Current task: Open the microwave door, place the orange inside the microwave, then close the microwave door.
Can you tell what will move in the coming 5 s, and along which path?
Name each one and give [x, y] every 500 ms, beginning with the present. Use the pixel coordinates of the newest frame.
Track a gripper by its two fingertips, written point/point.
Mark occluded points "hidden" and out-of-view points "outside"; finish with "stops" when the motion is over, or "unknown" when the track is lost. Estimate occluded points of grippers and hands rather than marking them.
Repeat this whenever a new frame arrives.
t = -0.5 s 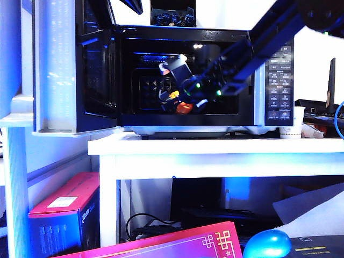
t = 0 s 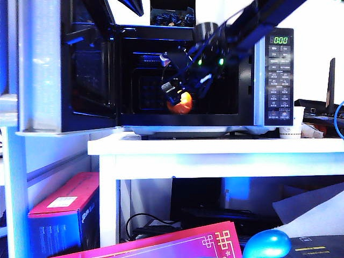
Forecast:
black microwave door: [69, 64] [67, 64] [65, 64] [63, 64] [63, 64] [67, 64] [68, 64] [76, 64] [154, 65] [188, 74] [188, 74]
robot's left gripper: [143, 15]/[143, 15] [143, 16]/[143, 16] [143, 15]/[143, 15] [143, 16]/[143, 16] [141, 4]/[141, 4] outside outside outside [125, 11]/[125, 11] outside outside
robot's right gripper: [167, 98]/[187, 87] [173, 98]/[193, 87] [188, 95]/[208, 86] [195, 40]/[217, 33] outside outside outside outside outside outside outside

